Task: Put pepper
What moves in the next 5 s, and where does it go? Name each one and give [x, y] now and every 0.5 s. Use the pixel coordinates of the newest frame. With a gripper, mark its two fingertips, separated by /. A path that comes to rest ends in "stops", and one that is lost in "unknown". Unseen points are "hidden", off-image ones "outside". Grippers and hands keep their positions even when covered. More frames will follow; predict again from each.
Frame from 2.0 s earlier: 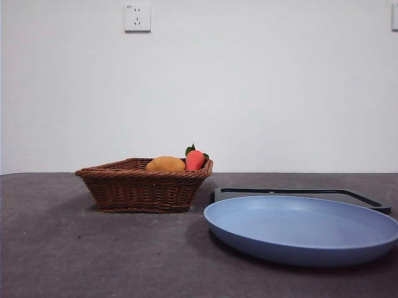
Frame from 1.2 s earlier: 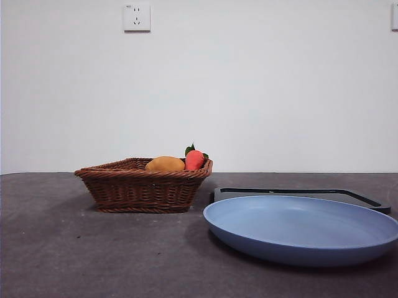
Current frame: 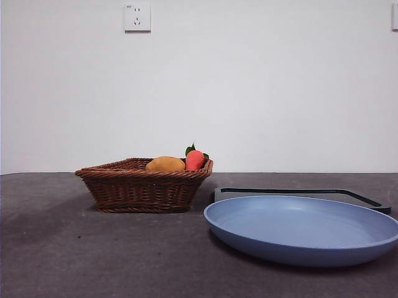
blue plate: [302, 230] [302, 230] [302, 230] [302, 230] [302, 223] [305, 167] [321, 73] [345, 31] [345, 29] [345, 29] [342, 36]
left gripper: outside outside outside outside outside outside [99, 107]/[136, 94] [139, 174]/[173, 170] [129, 188]/[169, 186] [143, 188]/[166, 186] [144, 176]/[162, 175]
right gripper: outside outside [355, 173]/[396, 189] [355, 209]/[387, 220] [363, 212]/[381, 218] [374, 156]/[385, 163] [389, 83]/[397, 91] outside outside outside outside

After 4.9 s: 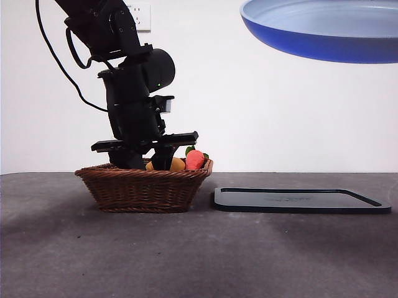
blue plate: [345, 27] [331, 69] [302, 131] [292, 156] [295, 160] [289, 149] [287, 169] [288, 188] stops
green pepper: hidden [155, 127] [241, 107] [276, 129] [282, 149] [280, 141] [281, 164] [284, 184] stops
left gripper: [144, 189]/[162, 186] [145, 126]/[167, 130] [227, 106]/[255, 112] [261, 127]/[290, 137] [262, 141]/[292, 143] outside outside outside outside outside outside
right gripper: outside outside [358, 152]/[365, 155] [360, 153]/[367, 156] [366, 154]/[374, 159] [355, 142]/[362, 148] [344, 163]/[348, 169] [337, 186]/[348, 191] [345, 128]/[365, 136] outside outside

